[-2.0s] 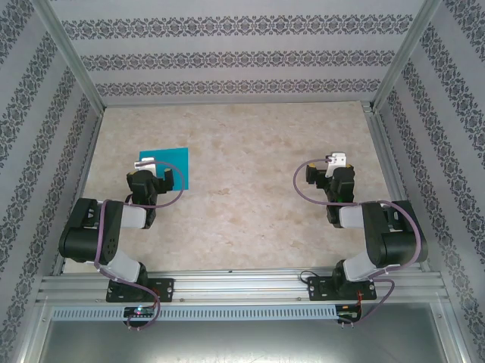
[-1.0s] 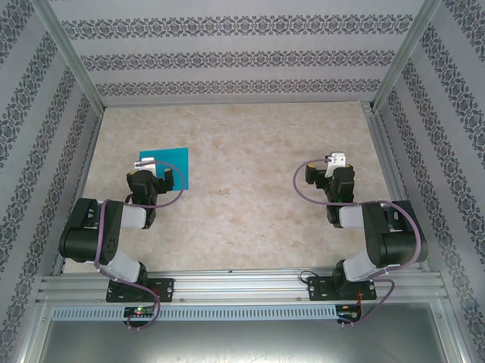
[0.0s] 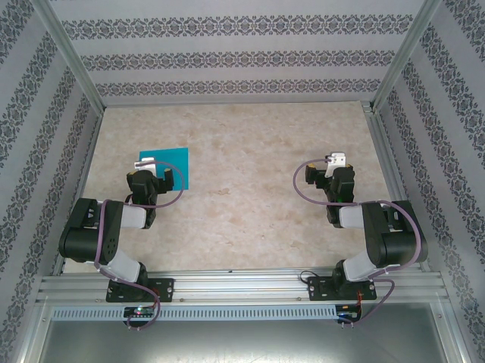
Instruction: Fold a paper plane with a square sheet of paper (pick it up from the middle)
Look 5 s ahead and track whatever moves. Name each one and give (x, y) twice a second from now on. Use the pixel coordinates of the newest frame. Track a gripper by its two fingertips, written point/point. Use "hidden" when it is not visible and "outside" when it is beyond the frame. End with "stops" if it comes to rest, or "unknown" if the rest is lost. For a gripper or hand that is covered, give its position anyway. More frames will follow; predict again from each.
teal square paper sheet: (163, 170) (163, 170) (163, 170) (163, 170) (171, 172) (205, 182) (224, 188) (224, 188) (230, 189) (239, 192) (246, 195)
robot's left gripper: (139, 173)/(165, 171) (138, 173)/(165, 171) (130, 154)/(156, 144) (176, 162)/(197, 151) (179, 177)/(200, 165) (227, 191)/(248, 181) (217, 179)/(240, 169) (169, 195)/(191, 181) (164, 193)/(186, 179) (174, 193)/(196, 183) (179, 192)/(201, 183)
robot's right gripper: (313, 165)/(339, 165) (312, 166)/(338, 166) (320, 145)/(344, 154) (284, 159)/(302, 168) (281, 166)/(299, 177) (281, 171)/(300, 183) (273, 174)/(291, 184) (234, 179)/(252, 184) (216, 185)/(232, 189) (228, 197)/(243, 199) (247, 203)/(263, 202)

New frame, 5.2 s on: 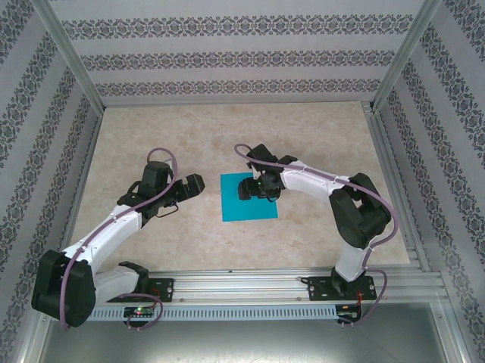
teal square paper sheet: (249, 197) (249, 197) (249, 197) (249, 197) (249, 197) (249, 197) (249, 197) (248, 196) (246, 194) (243, 191) (240, 191)
robot's right gripper: (244, 196)/(261, 195) (248, 200)/(265, 199) (246, 201)/(264, 200) (237, 189)/(263, 187) (236, 192)/(262, 191) (236, 197)/(261, 196) (237, 197)/(261, 196) (238, 196)/(261, 196) (239, 196)/(259, 196) (244, 194)/(252, 194) (231, 177)/(237, 181)

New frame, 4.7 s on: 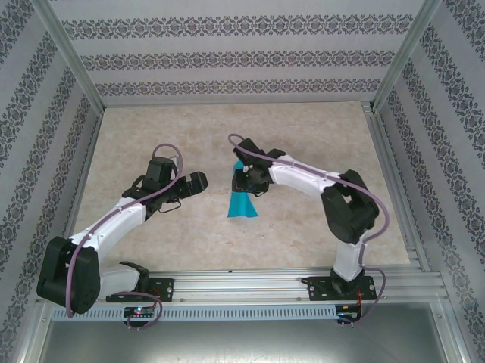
robot's left gripper: (183, 189)/(204, 181) (199, 191)/(218, 184) (215, 196)/(232, 190) (219, 196)/(235, 190) (214, 188)/(232, 183) stops
robot's right gripper: (238, 189)/(246, 190) (232, 183)/(239, 188) (244, 192)/(256, 199) (252, 191)/(265, 198) (253, 196)/(268, 202) (252, 194)/(267, 201) (249, 190)/(262, 197) (244, 189)/(253, 194) (241, 182)/(248, 186) (245, 188)/(258, 192) (255, 190)/(270, 193)

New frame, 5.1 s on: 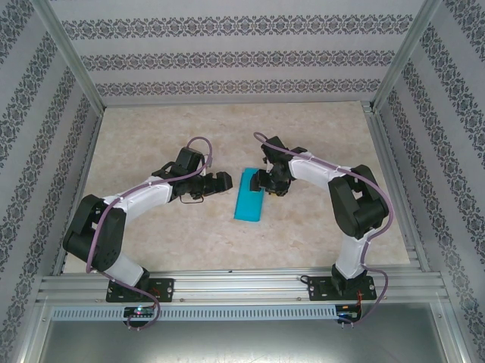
robot's left gripper: (212, 191)/(231, 186) (212, 191)/(231, 186) (212, 191)/(231, 186) (212, 191)/(231, 186) (212, 192)/(231, 186) (212, 192)/(231, 187) (213, 193)/(231, 188) (221, 193)/(229, 190) (240, 192)/(241, 192) (241, 197)/(241, 197) (241, 197)/(242, 197)

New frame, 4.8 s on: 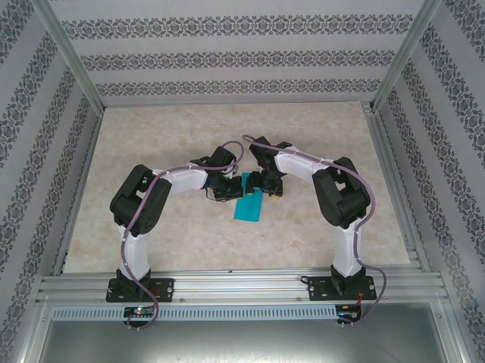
robot's right gripper: (253, 193)/(271, 196) (255, 184)/(275, 189) (250, 188)/(251, 189) (254, 196)/(254, 196) (257, 202)/(258, 202) (256, 196)/(257, 196) (258, 206)/(259, 206) (253, 207)/(255, 208) (256, 214)/(257, 214) (254, 212)/(256, 212) (257, 220)/(258, 220)

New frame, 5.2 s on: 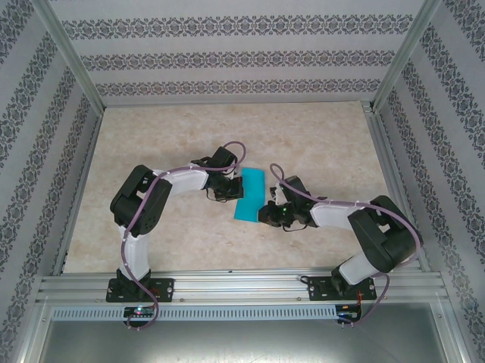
robot's right gripper: (257, 219)/(259, 220) (254, 216)/(256, 217) (257, 220)/(258, 221) (259, 219)/(261, 220) (256, 191)/(258, 192) (257, 195)/(259, 196) (257, 184)/(258, 186) (259, 189)/(261, 190) (256, 176)/(258, 177) (258, 183)/(260, 184) (258, 171)/(260, 173)

